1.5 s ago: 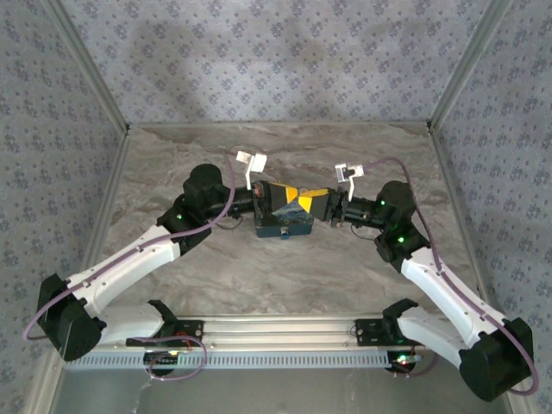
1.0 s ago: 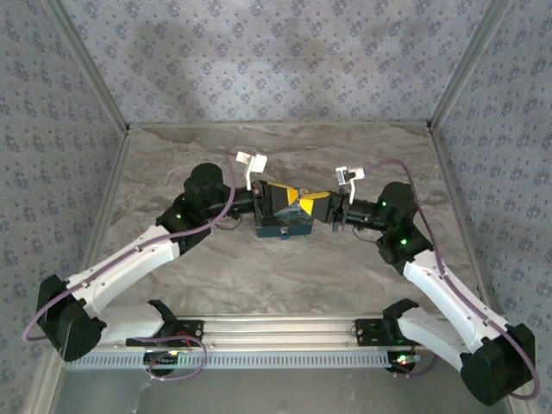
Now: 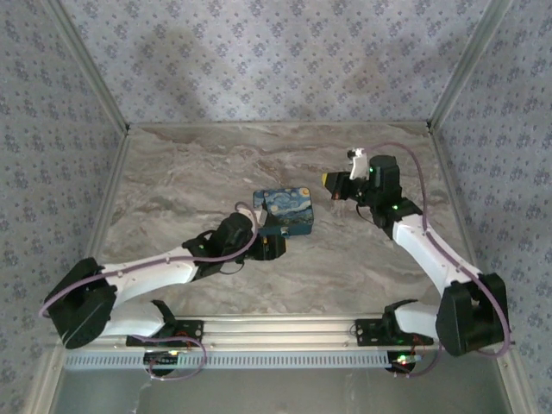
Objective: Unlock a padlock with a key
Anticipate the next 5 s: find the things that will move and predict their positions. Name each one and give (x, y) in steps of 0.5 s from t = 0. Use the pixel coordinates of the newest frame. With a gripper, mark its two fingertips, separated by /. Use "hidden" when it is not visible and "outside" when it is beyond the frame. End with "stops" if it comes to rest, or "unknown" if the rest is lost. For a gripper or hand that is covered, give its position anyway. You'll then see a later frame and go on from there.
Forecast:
small blue padlock with key: (285, 235) (282, 232) (280, 228) hidden hidden (282, 224) (284, 225) (285, 226) (288, 228) (291, 228) (293, 228)
robot's left gripper: (269, 242)/(286, 242) (268, 229)/(285, 228) (264, 212)/(281, 209) (260, 226)/(283, 223) (269, 227)/(291, 226) (276, 223)/(297, 226) (286, 225)/(304, 229) (289, 227)/(304, 231) (289, 229)/(302, 233) (292, 229)/(305, 232) (297, 227)/(309, 230)
robot's right gripper: (325, 173)/(325, 173) (322, 164)/(322, 164) (320, 160)/(320, 160) (321, 158)/(322, 158) (320, 169)/(320, 169) (317, 174)/(317, 174) (313, 173)/(314, 173) stops

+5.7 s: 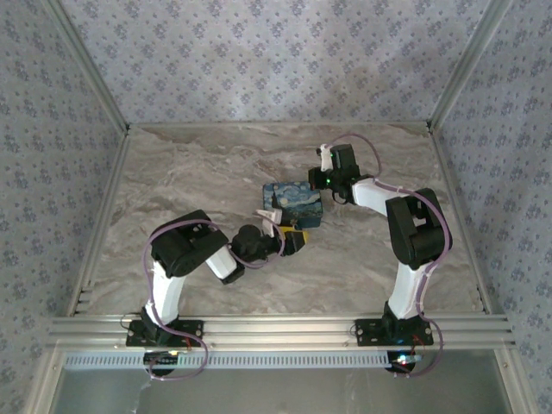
robot's left gripper: (296, 230)/(307, 233) (302, 228)/(315, 231) (307, 225)/(318, 227) (305, 226)/(316, 228) (305, 226)/(316, 228) (304, 226)/(315, 227) (295, 227)/(304, 227) (290, 228)/(300, 228) (295, 226)/(305, 227) (294, 229)/(302, 229) (293, 229)/(298, 229)
robot's right gripper: (310, 172)/(311, 172) (309, 171)/(310, 171) (310, 171)/(310, 171) (327, 164)/(327, 164) (335, 195)/(335, 195) (328, 196)/(328, 196) stops

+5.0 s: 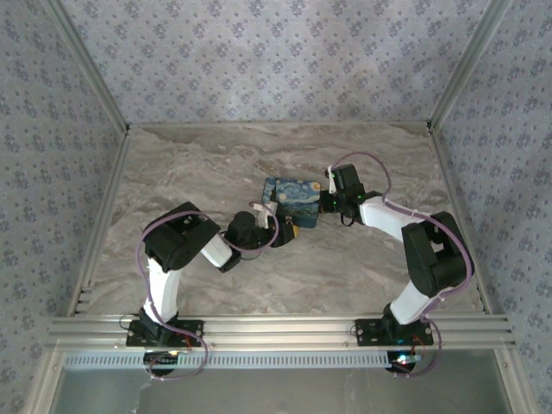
blue Starry Night tin box: (291, 203) (290, 201) (293, 199) (293, 198) (294, 196) (300, 195) (303, 196) (304, 197) (306, 194) stops
small blue padlock with key: (289, 222) (287, 220) (290, 217) (291, 216) (290, 214) hidden hidden hidden hidden hidden (307, 204)
robot's left gripper: (293, 229)/(298, 229) (293, 227)/(294, 227) (295, 225)/(299, 224) (296, 223)/(298, 222) (295, 221)/(296, 221) (299, 220)/(300, 219) (298, 220)/(300, 218) (298, 216)/(299, 215) (301, 210)/(302, 208) (305, 206)/(306, 205) (307, 206)/(308, 205)
robot's right gripper: (324, 196)/(325, 196) (324, 196)/(324, 196) (325, 196)/(326, 196) (326, 196)/(326, 196) (326, 195)/(327, 195) (330, 205)/(330, 205) (326, 218)/(326, 218) (326, 215)/(327, 215) (325, 217)/(325, 217) stops

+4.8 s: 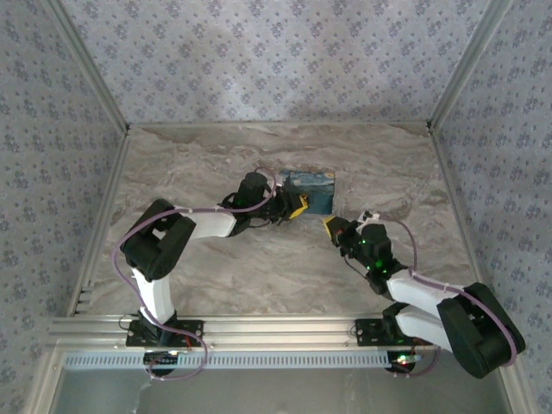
robot's right gripper: (326, 218)/(326, 219) (320, 216)/(320, 216) (319, 213)/(319, 213) (319, 211)/(319, 211) (321, 210)/(321, 211) (321, 212)/(321, 212) (320, 212)/(320, 213) (320, 212)/(320, 212) (319, 210)/(319, 210) (320, 207)/(320, 207) (320, 205)/(320, 205)

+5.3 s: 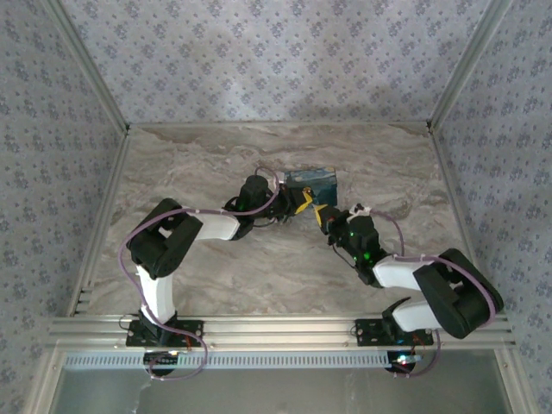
blue Starry Night tin box: (310, 189) (310, 188) (310, 191) (309, 189) (312, 191) (319, 201) stops
small blue padlock with key: (311, 198) (311, 197) (311, 193) (310, 193) (311, 202) (315, 219) (317, 222) (317, 220) stops
robot's left gripper: (311, 200)/(311, 199) (311, 199)/(312, 198) (312, 196)/(312, 195) (311, 195)/(311, 194) (308, 201)/(308, 200) (313, 219)/(314, 218) (315, 224)/(316, 223) (316, 223)/(316, 222) (316, 220)/(317, 219) stops
robot's right gripper: (318, 206)/(318, 206) (318, 204)/(318, 204) (317, 198)/(317, 198) (315, 196)/(315, 197) (312, 201)/(312, 202) (317, 219)/(319, 224) (323, 225)/(331, 230) (317, 223)/(326, 223) (316, 226)/(327, 223) (314, 224)/(325, 220) (314, 221)/(320, 218)

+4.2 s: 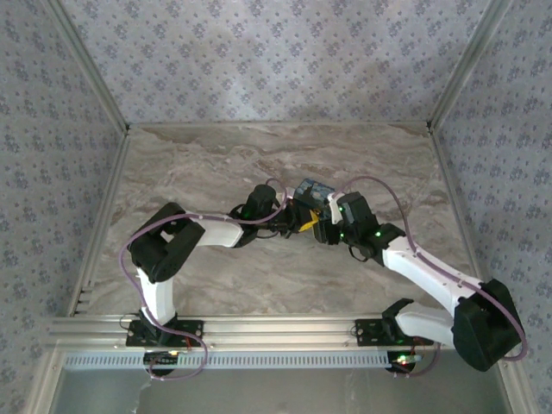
blue Starry Night tin box: (322, 205) (321, 205) (321, 204) (320, 204) (319, 203) (317, 208) (317, 212) (318, 213) (311, 209) (303, 205) (303, 205)
small blue padlock with key: (318, 218) (318, 217) (317, 216) (317, 215) (315, 215) (312, 226) (309, 234) (309, 236) (307, 234) stops
robot's left gripper: (317, 220)/(318, 219) (317, 218)/(318, 217) (317, 217)/(317, 216) (317, 216)/(317, 215) (316, 217)/(316, 216) (310, 227)/(311, 226) (303, 238)/(307, 233) (290, 237)/(296, 232) (273, 238)/(282, 233) (258, 238)/(270, 233) (252, 206)/(267, 199)
robot's right gripper: (316, 225)/(327, 222) (313, 222)/(323, 219) (312, 221)/(322, 217) (315, 220)/(320, 218) (316, 221)/(317, 220) (314, 229)/(324, 225) (327, 225)/(341, 224) (341, 213)/(356, 218) (326, 190)/(340, 195) (326, 192)/(341, 195) (319, 218)/(334, 216)

